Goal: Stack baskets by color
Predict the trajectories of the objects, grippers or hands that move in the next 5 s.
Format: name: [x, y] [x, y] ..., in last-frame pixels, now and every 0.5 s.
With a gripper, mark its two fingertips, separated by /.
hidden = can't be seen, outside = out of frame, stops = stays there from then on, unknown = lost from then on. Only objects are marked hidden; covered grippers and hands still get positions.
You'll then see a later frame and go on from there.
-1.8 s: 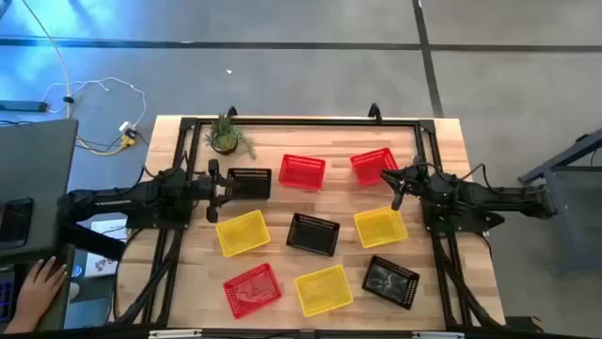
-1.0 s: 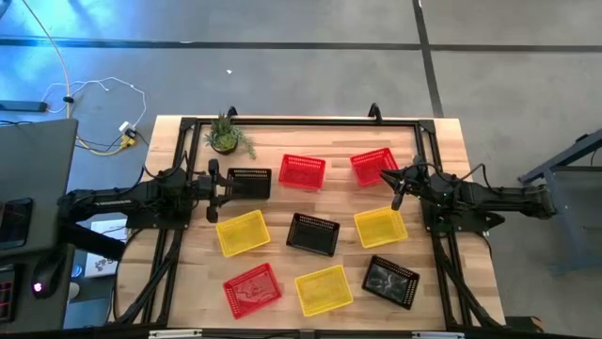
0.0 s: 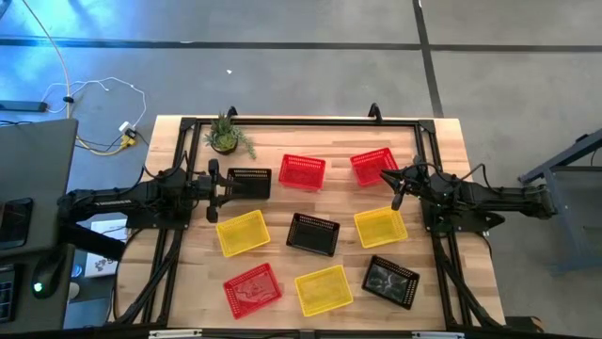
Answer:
robot's right gripper: [379, 174]/[381, 171] [379, 174]/[381, 171] [379, 174]/[381, 171] [379, 174]/[381, 171] [379, 174]/[381, 171] [379, 174]/[381, 171] [384, 159]/[386, 157] [388, 155]/[390, 152] [389, 155]/[390, 152] [387, 156]/[388, 154] [392, 149]/[394, 146]

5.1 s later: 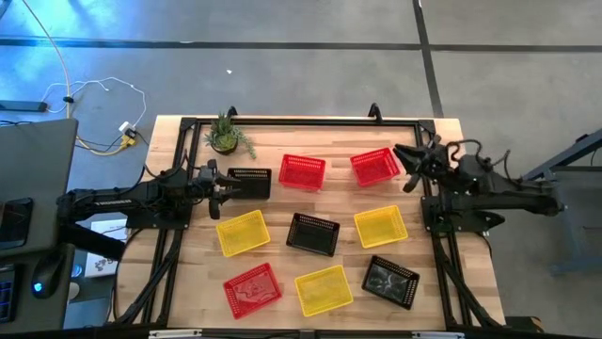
red plastic basket: [374, 166] [374, 166] [374, 166] [374, 166] [374, 166] [381, 167] [369, 159] [347, 145] [330, 143] [315, 143] [301, 143]
robot's right gripper: [391, 149]/[392, 147] [378, 168]/[380, 165] [375, 178]/[377, 172] [374, 185]/[376, 177] [377, 184]/[378, 177] [379, 182]/[379, 182] [368, 175]/[368, 175] [337, 162]/[337, 162] [304, 145]/[304, 145] [293, 158]/[293, 158] [298, 160]/[298, 160]

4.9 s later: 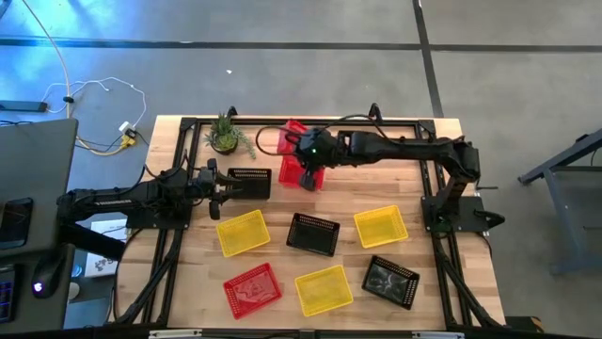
red plastic basket: [301, 142] [302, 151] [302, 160] stops
robot's left gripper: [242, 183]/[243, 190] [242, 184]/[243, 191] [242, 184]/[243, 191] [242, 184]/[243, 191] [242, 184]/[243, 191] [239, 182]/[240, 189] [241, 177]/[242, 184] [245, 195]/[245, 203] [242, 234]/[243, 241] [233, 259]/[234, 267] [232, 270]/[233, 278]
robot's right gripper: [297, 161]/[297, 161] [298, 170]/[298, 170] [301, 180]/[301, 180] [303, 181]/[303, 181] [304, 180]/[304, 179] [299, 174]/[300, 167] [293, 152]/[294, 145] [303, 134]/[305, 127] [309, 125]/[311, 118] stops

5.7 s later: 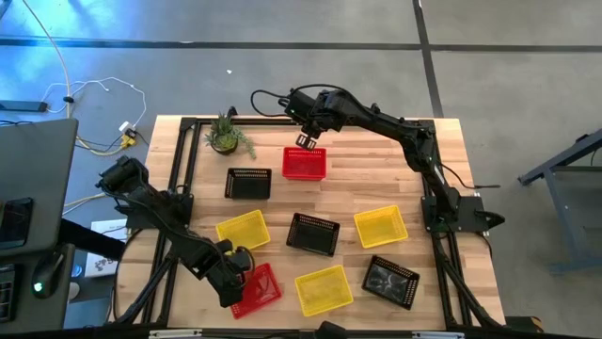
red plastic basket: [252, 290] [251, 291] [258, 291] [270, 253] [279, 214] [287, 176] [293, 158] [298, 154] [302, 152] [304, 153] [304, 157]
robot's left gripper: [238, 275]/[240, 283] [240, 280]/[240, 280] [249, 277]/[249, 277] [260, 243]/[260, 243] [271, 194]/[271, 194] [277, 160]/[277, 160] [286, 128]/[286, 128] [291, 133]/[291, 133] [298, 134]/[298, 134] [296, 141]/[296, 141] [296, 144]/[296, 144]
robot's right gripper: [311, 126]/[314, 120] [309, 146]/[312, 139] [317, 155]/[319, 148] [321, 138]/[324, 131] [326, 110]/[329, 103] [329, 97]/[334, 91] [328, 96]/[334, 91] [329, 94]/[335, 89] [340, 99]/[346, 94] stops

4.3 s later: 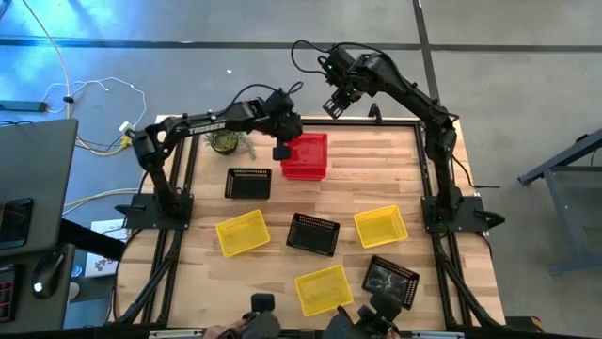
robot's left gripper: [296, 137]/[296, 137] [296, 143]/[296, 143] [296, 144]/[296, 145] [296, 142]/[296, 147] [296, 141]/[296, 146] [296, 143]/[296, 143] [299, 141]/[299, 141] [295, 141]/[295, 141] [296, 147]/[296, 147] [295, 147]/[295, 150] [293, 139]/[292, 145]
robot's right gripper: [341, 100]/[346, 95] [341, 100]/[346, 95] [342, 101]/[347, 96] [342, 102]/[347, 96] [338, 108]/[343, 103] [338, 110]/[343, 105] [340, 110]/[344, 105] [340, 111]/[345, 105] [341, 111]/[346, 105] [343, 113]/[348, 108] [330, 133]/[334, 127]

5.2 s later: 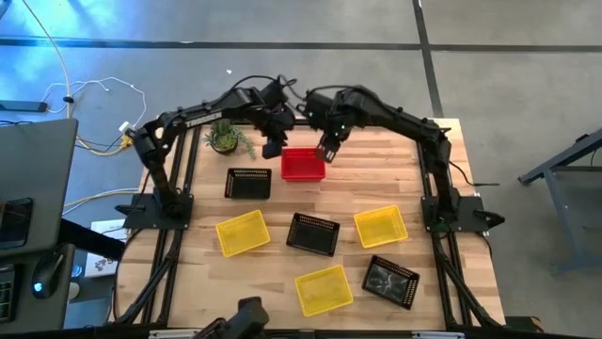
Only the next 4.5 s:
black plastic basket: [313, 234] [313, 234] [313, 234] [313, 234] [313, 234] [313, 234] [314, 234] [319, 230] [325, 225] [348, 223]
robot's left gripper: [286, 141]/[286, 146] [267, 155]/[267, 160] [257, 167]/[257, 171] [256, 173]/[256, 178] stops
robot's right gripper: [329, 146]/[333, 139] [346, 182]/[349, 176] [334, 213]/[337, 206] [328, 224]/[330, 216] [322, 228]/[325, 217] [320, 226]/[323, 217] [323, 220]/[323, 220] [326, 218]/[326, 218] [336, 209]/[336, 209] [360, 203]/[360, 203]

